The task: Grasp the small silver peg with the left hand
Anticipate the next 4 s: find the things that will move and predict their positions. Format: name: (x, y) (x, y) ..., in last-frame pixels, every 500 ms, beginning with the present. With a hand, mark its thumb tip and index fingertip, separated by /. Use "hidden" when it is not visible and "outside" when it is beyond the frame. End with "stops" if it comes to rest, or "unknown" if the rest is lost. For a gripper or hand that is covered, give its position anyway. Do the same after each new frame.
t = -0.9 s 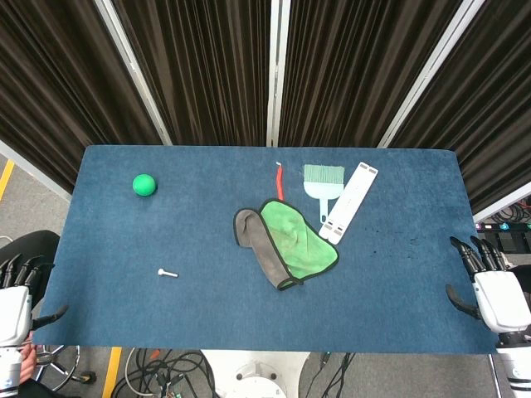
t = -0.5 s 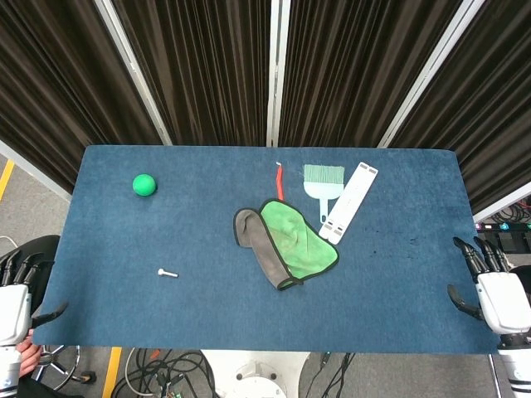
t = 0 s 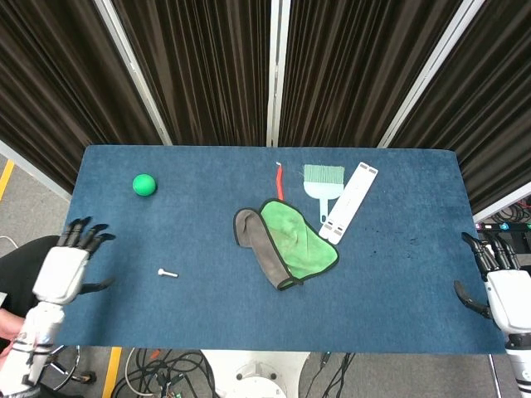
small silver peg: (168, 273) (168, 273) (168, 273) (168, 273) (168, 273) (172, 267) (167, 261) (163, 261) (163, 261)
left robot hand: (114, 279)/(115, 237) (154, 284)/(160, 255) (168, 284)/(176, 256) (172, 279)/(178, 261) (173, 277)/(178, 266) (176, 271)/(177, 262) (170, 266)/(170, 258) (163, 263)/(164, 254) (159, 262)/(163, 244)
human hand on the right: (17, 340)/(25, 352) (11, 341)/(29, 336) (12, 343)/(32, 339) (9, 340)/(27, 338) (12, 342)/(31, 339) (10, 341)/(30, 338) (6, 339)/(25, 335) (4, 339)/(23, 337) outside

